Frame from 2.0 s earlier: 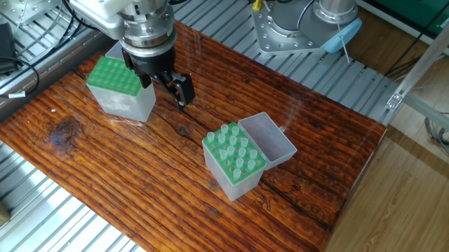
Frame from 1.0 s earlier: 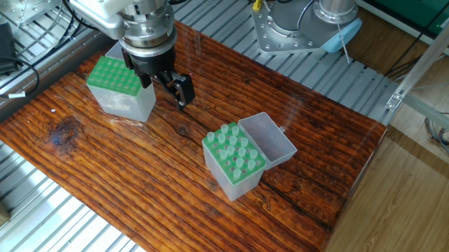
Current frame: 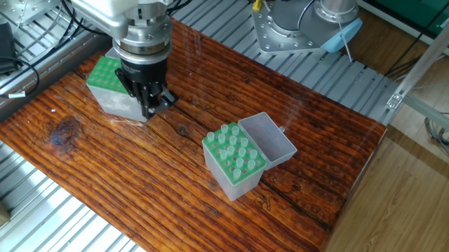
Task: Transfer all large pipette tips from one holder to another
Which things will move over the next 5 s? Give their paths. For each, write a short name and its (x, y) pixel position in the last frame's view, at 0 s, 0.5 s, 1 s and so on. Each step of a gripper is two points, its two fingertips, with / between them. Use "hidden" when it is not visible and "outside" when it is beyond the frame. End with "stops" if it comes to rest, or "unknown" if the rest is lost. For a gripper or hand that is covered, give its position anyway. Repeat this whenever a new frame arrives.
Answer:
gripper: (151, 116)/(150, 115) (157, 122)/(157, 122) (178, 125)/(178, 124) (180, 119)/(180, 119) (170, 118)/(170, 117) (164, 114)/(164, 114) (163, 114)/(163, 114) (165, 111)/(165, 111) (180, 121)/(173, 120) (218, 145)/(211, 143) (242, 153)/(223, 149)

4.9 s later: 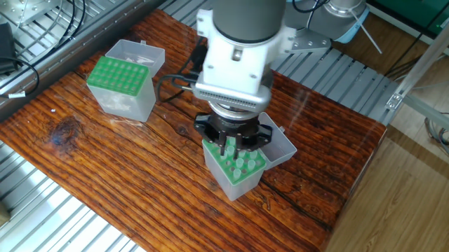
gripper: (240, 153)/(224, 149) (250, 158)/(231, 153) (249, 169)/(231, 164) (245, 171)/(228, 166) (245, 174)/(228, 170) (248, 171)/(233, 166) (247, 173)/(232, 168) (246, 175)/(230, 170) stops

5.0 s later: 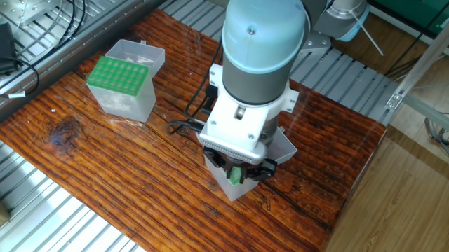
large clear pipette tip: (236, 183) (236, 183) (236, 183) (236, 181) (236, 179) (236, 176) (235, 175) (233, 175) (231, 174) (230, 172) (229, 169)
gripper: (246, 178)/(232, 173) (245, 176)/(234, 172) (243, 174)/(237, 172) (243, 173)/(237, 171) (243, 171)/(237, 169) (244, 167)/(238, 165) (244, 166)/(238, 164) (241, 167)/(235, 165) (237, 167)/(232, 165) (236, 165)/(231, 164) (236, 162)/(230, 160)

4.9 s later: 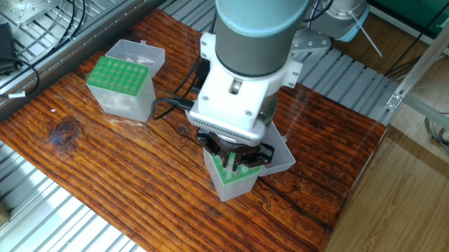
large clear pipette tip: (229, 170) (229, 164) (232, 158) (234, 153) (230, 151) (224, 147) (216, 142) (194, 122) (177, 109) (177, 104) (164, 90)
gripper: (236, 163)/(231, 161) (236, 158)/(230, 156) (239, 150)/(233, 148) (241, 145)/(235, 143) (237, 142)/(231, 140) (232, 140)/(226, 138) (227, 136)/(221, 134) (202, 114)/(196, 113) (180, 94)/(173, 93) (183, 89)/(176, 88) (178, 76)/(171, 74)

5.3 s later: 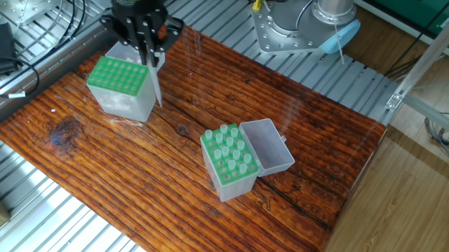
large clear pipette tip: (156, 82) (154, 79) (152, 76) (143, 69) (122, 56) (102, 42) (89, 36) (85, 34) (90, 34) stops
gripper: (157, 63)/(151, 62) (152, 61)/(145, 60) (155, 59)/(149, 57) (126, 37)/(119, 35) (100, 18)/(92, 17) (93, 18)/(87, 16) (80, 14)/(73, 12) (80, 13)/(73, 12) (85, 15)/(78, 14) (88, 17)/(81, 16) (88, 20)/(81, 18)

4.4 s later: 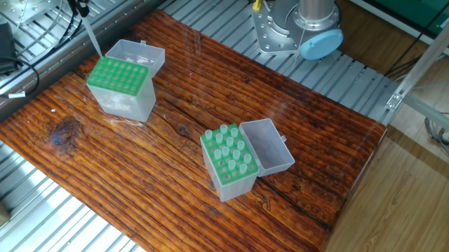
large clear pipette tip: (92, 34) (92, 37) (92, 39) (92, 41) (91, 44) (99, 59) (106, 72) stops
gripper: (87, 16)/(80, 15) (88, 19)/(81, 17) (87, 21)/(80, 19) (87, 23)/(80, 21) (87, 27)/(79, 25) (89, 28)/(78, 26) (92, 28)/(78, 26) (95, 31)/(81, 28) (112, 53)/(100, 49) (115, 57)/(104, 54) (122, 63)/(109, 60)

